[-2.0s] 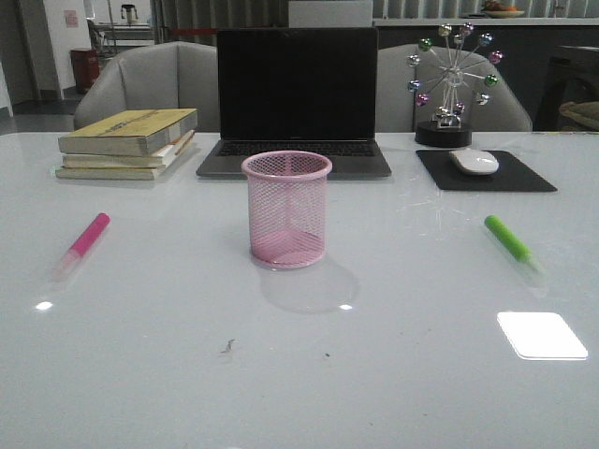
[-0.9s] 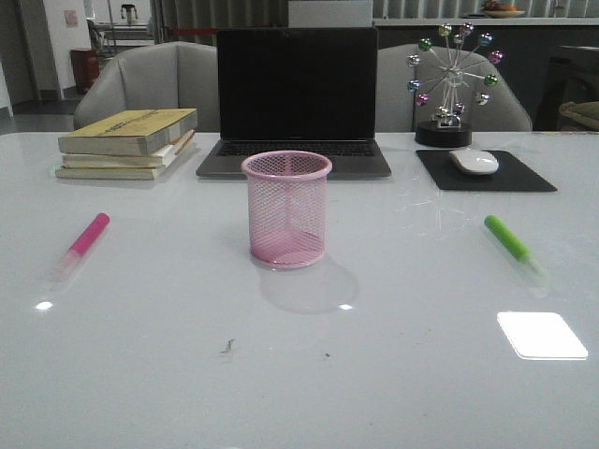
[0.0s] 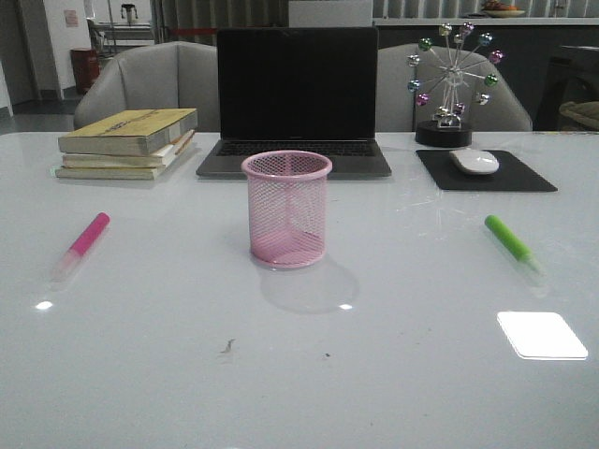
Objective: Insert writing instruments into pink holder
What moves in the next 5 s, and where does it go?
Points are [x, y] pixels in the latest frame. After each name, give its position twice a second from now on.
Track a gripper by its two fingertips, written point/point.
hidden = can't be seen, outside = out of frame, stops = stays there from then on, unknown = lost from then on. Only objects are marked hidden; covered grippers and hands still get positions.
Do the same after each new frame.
robot's right gripper: outside outside outside outside outside outside outside [550, 155]/[579, 158] [519, 194]/[556, 200] [498, 236]/[533, 238] [497, 245]/[531, 246]

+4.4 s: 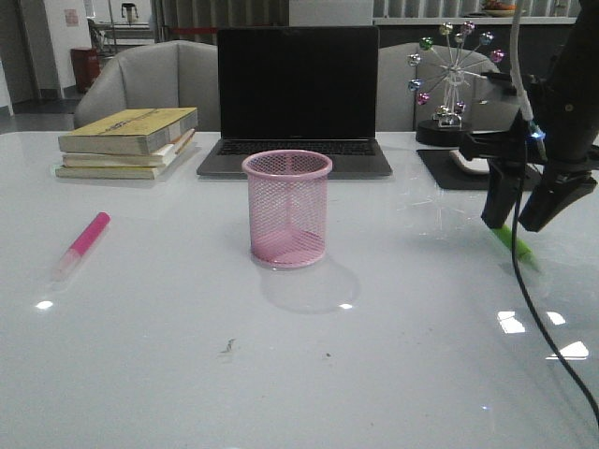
green highlighter pen: [516, 246] [516, 245] [517, 244] [487, 199] [411, 89] [319, 69] [259, 110] [258, 125] [296, 188] [289, 190] [283, 192]
robot's right gripper: [493, 226]/[529, 230] [497, 241]/[532, 243] [495, 251]/[527, 252] [490, 245]/[514, 247] [414, 83]/[437, 85] [295, 44]/[319, 45] [244, 96]/[268, 93] [242, 110]/[265, 106] [245, 108]/[275, 104] outside outside

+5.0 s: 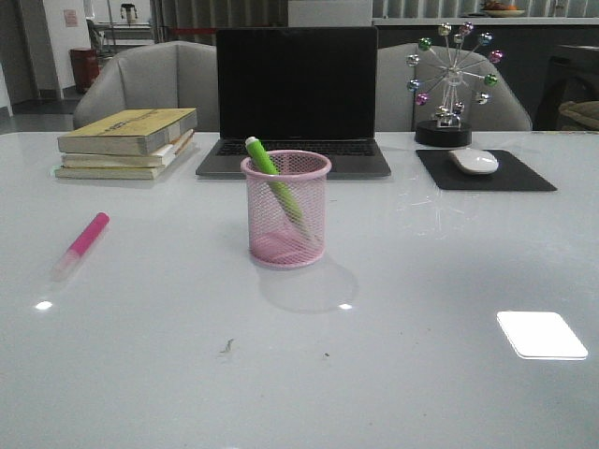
pink highlighter pen: [81, 246] [81, 246] [81, 246] [81, 246] [81, 246] [81, 246] [81, 246] [81, 246] [81, 246] [76, 246] [99, 204]
robot's left gripper: outside outside outside outside outside/[32, 77] [28, 125]/[67, 125] [55, 195]/[92, 192] [62, 225]/[99, 222] [67, 230]/[103, 227] [71, 238]/[102, 236] [103, 225]/[120, 224]

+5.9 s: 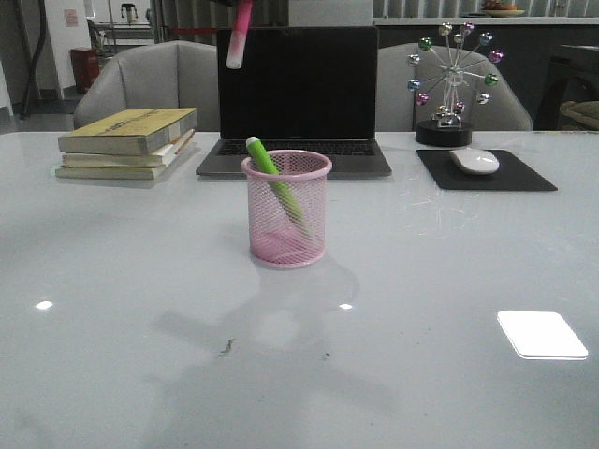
pink highlighter pen: [243, 14] [286, 41] [291, 76] [291, 100] [292, 124] [290, 157] [286, 187] stops
robot's left gripper: outside [298, 20]/[315, 12] [286, 41]/[304, 32] [285, 82]/[302, 74] [286, 116]/[303, 109] [283, 117]/[306, 107] [285, 102]/[325, 91] outside outside outside outside

